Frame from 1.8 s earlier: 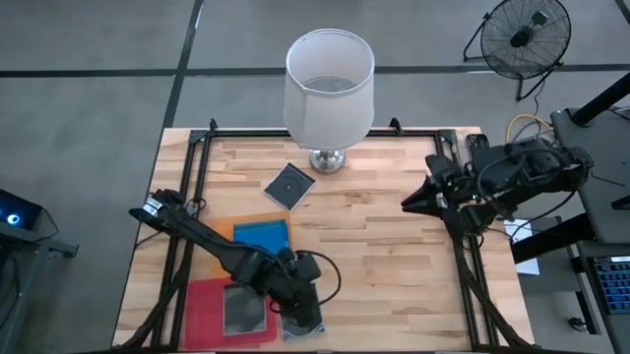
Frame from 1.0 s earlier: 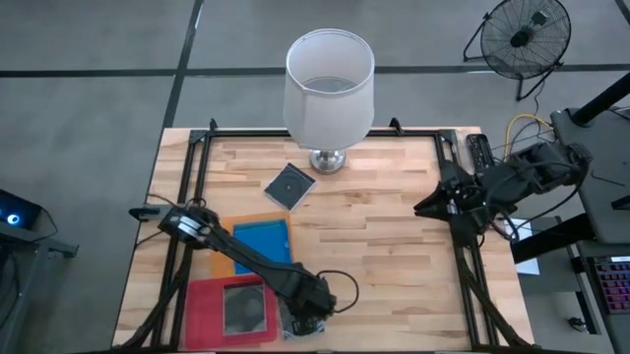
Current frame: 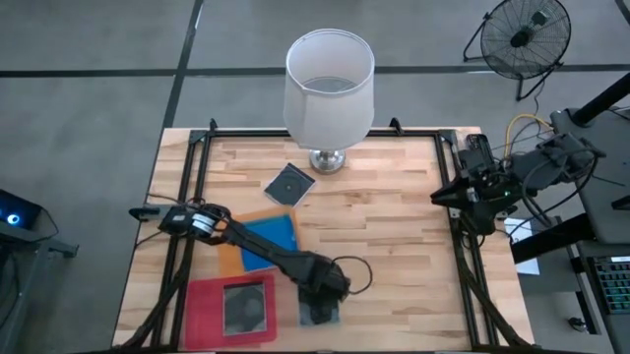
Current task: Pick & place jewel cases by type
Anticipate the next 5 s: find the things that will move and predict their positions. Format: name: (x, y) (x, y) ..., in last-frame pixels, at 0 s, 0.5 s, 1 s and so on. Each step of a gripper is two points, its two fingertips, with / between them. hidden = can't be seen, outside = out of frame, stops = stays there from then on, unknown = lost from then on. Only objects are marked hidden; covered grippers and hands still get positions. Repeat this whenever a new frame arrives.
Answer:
orange tray: (257, 243) (254, 239) (252, 236) (251, 235) (251, 235) (249, 235) (240, 233) (231, 231) stops
blue disc case: (268, 243) (265, 240) (262, 238) (262, 237) (262, 237) (260, 237) (251, 237) (243, 238) stops
robot's left gripper: (319, 293)/(319, 293) (327, 289)/(327, 289) (308, 291)/(308, 291) (317, 278)/(317, 278) (326, 254)/(326, 254) (311, 252)/(311, 252) (286, 253)/(286, 253) (272, 249)/(272, 249) (252, 238)/(252, 238) (240, 228)/(240, 228) (240, 215)/(240, 215)

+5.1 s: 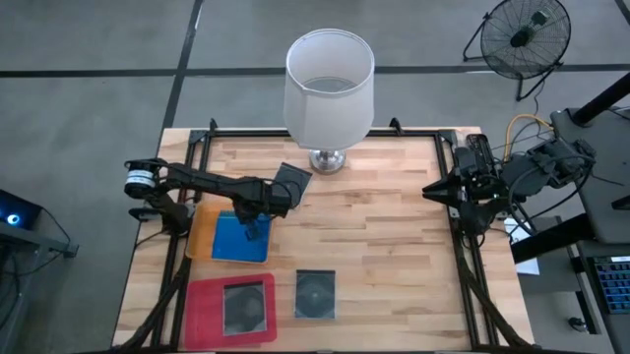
orange tray: (230, 231) (231, 224) (234, 213) (236, 206) (237, 203) (237, 203) (237, 203) (237, 203) (236, 193) (235, 174) (236, 165)
blue disc case: (242, 236) (243, 229) (244, 216) (246, 206) (247, 200) (247, 200) (247, 200) (247, 200) (247, 192) (246, 175) (247, 167)
robot's left gripper: (243, 214)/(243, 214) (241, 201)/(241, 201) (237, 190)/(237, 190) (233, 178)/(233, 178) (250, 190)/(250, 190) (250, 225)/(250, 225) (238, 248)/(238, 248) (229, 246)/(229, 246) (224, 223)/(224, 223) (219, 201)/(219, 201) (217, 188)/(217, 188)

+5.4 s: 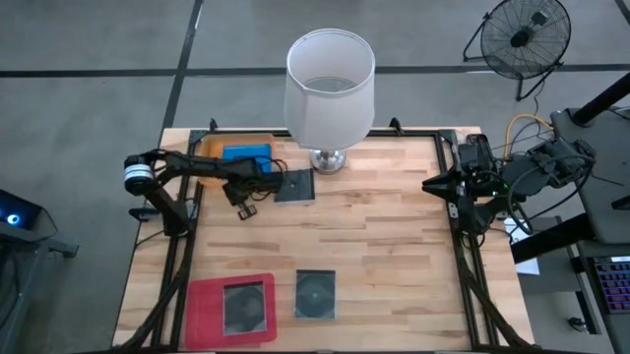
dark CD jewel case: (294, 186) (294, 186) (294, 186) (295, 187) (302, 204) (304, 205) (304, 205) (304, 205) (312, 210) (318, 215) (318, 216)
robot's left gripper: (231, 197)/(231, 197) (293, 192)/(293, 192) (298, 187)/(298, 187) (298, 193)/(298, 193) (309, 210)/(309, 210) (321, 218)/(321, 218) (311, 199)/(311, 199) (307, 198)/(307, 198) (313, 210)/(313, 210) (329, 215)/(329, 215) (330, 235)/(330, 235)

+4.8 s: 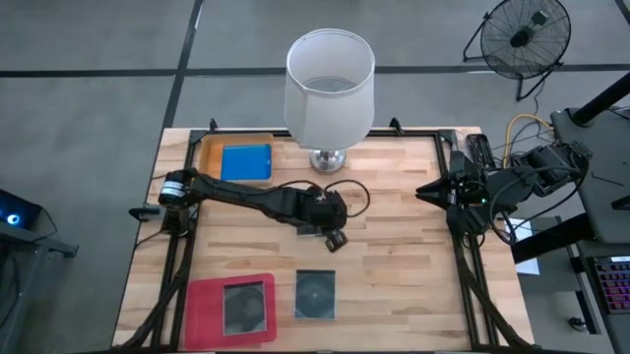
robot's left gripper: (337, 221)/(337, 221) (315, 237)/(315, 237) (293, 223)/(293, 223) (287, 213)/(287, 213) stops
robot's right gripper: (415, 196)/(416, 192) (414, 197)/(414, 194) (399, 208)/(400, 205) (389, 208)/(391, 206) (387, 197)/(389, 195) (385, 208)/(387, 207) (372, 213)/(373, 211) (364, 207)/(365, 206) (355, 212)/(357, 210) (353, 214)/(357, 211) (350, 209)/(360, 204)

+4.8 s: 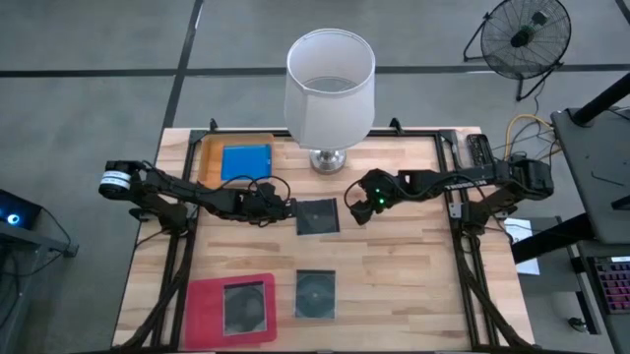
robot's left gripper: (290, 212)/(290, 212) (290, 211)/(290, 211) (285, 211)/(285, 211) (285, 218)/(285, 218) (283, 218)/(283, 218) (281, 217)/(281, 217) (288, 219)/(288, 219) (291, 219)/(291, 219) (297, 221)/(297, 221) stops
robot's right gripper: (351, 213)/(358, 208) (350, 208)/(361, 202) (350, 208)/(360, 202) (348, 211)/(357, 206) (348, 210)/(357, 208) (348, 209)/(357, 208) (347, 211)/(357, 210) (333, 216)/(342, 215) stops

